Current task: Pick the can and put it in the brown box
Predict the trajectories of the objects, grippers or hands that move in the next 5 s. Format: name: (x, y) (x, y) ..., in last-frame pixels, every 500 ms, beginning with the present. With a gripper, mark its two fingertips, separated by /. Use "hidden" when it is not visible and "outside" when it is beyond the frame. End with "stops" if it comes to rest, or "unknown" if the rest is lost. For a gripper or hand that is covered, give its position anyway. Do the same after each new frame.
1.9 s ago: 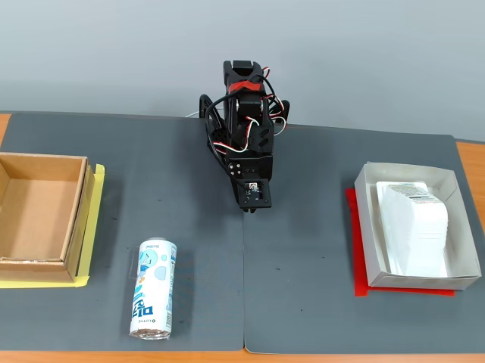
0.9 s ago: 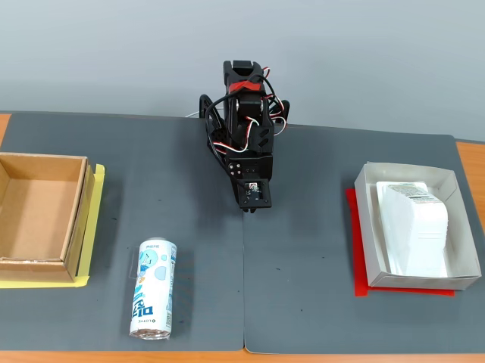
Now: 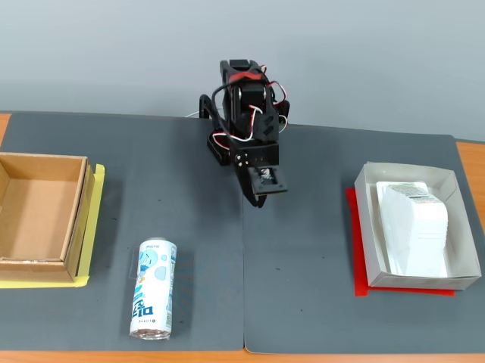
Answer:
gripper: (258, 208)/(258, 208) (258, 203)/(257, 203) (192, 240)/(191, 239) (165, 270)/(152, 267) (167, 279)/(130, 271) (177, 286)/(138, 280) (180, 287)/(141, 282) (176, 297)/(138, 292) (178, 298)/(140, 293) (177, 299)/(147, 295) (172, 300)/(154, 298)

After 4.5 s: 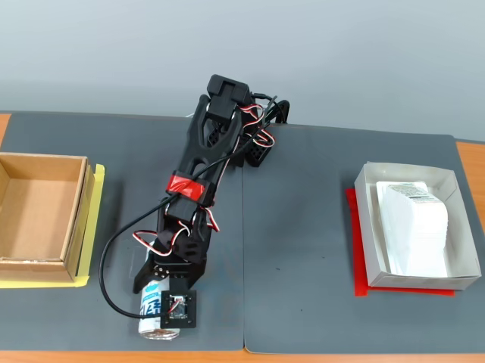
white and blue drink can: (162, 289) (161, 291) (161, 296) (83, 234) (26, 196) (13, 201) (15, 207) (13, 210) stops
gripper: (177, 299)/(147, 295) (172, 300)/(154, 298) (170, 300)/(150, 297) (101, 246)/(79, 241) (19, 192)/outside (20, 211)/(0, 202) (23, 215)/(4, 207) (21, 211)/outside (36, 211)/(20, 204) (93, 206)/(93, 206) (192, 208)/(192, 208)

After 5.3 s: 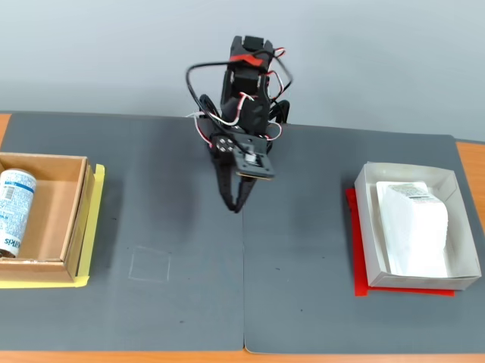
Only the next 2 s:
gripper: (234, 210)/(234, 210) (246, 225)/(246, 225) (246, 228)/(246, 228) (245, 214)/(244, 214) (244, 214)/(244, 214)

